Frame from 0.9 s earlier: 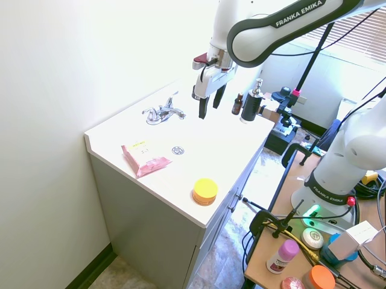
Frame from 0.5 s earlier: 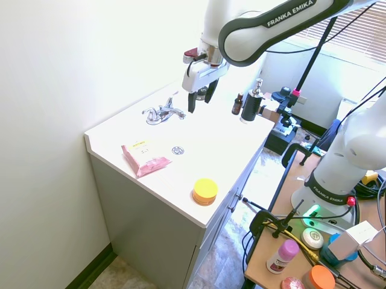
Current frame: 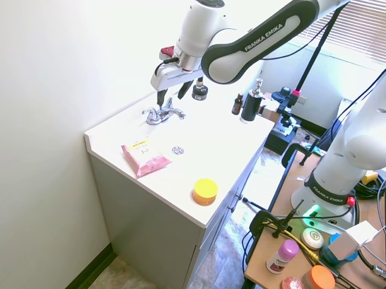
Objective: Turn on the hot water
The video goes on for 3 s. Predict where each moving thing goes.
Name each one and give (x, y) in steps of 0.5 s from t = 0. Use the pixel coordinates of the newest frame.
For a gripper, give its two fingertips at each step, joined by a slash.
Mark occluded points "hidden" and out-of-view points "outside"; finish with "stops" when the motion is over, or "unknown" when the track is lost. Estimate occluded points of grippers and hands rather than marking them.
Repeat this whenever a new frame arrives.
robot gripper: (160, 106)/(180, 98) (146, 101)/(166, 94) (144, 107)/(163, 99) (145, 110)/(164, 101) (150, 112)/(168, 101) (156, 112)/(173, 102) (161, 113)/(177, 102)

